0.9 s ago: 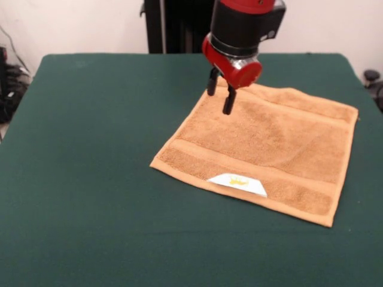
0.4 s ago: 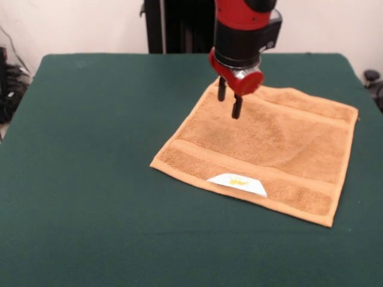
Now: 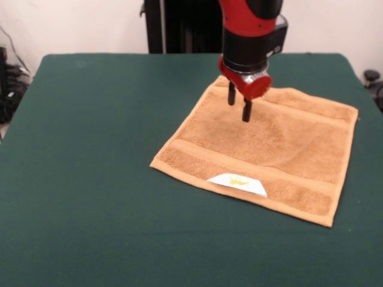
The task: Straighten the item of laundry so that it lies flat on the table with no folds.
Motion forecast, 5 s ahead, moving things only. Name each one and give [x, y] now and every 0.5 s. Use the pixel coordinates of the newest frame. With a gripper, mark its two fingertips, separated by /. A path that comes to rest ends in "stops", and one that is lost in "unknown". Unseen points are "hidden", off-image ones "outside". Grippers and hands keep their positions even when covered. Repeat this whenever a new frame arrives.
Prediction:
gripper: [246, 129]/[235, 116] [250, 133]/[239, 120] [257, 128]/[246, 115] [259, 113]/[249, 100] [259, 106]/[249, 93] [266, 105]/[255, 93] [265, 109]/[255, 97] [266, 109]/[256, 97] [273, 107]/[262, 96] [288, 88]/[275, 77] [271, 86]/[257, 74]

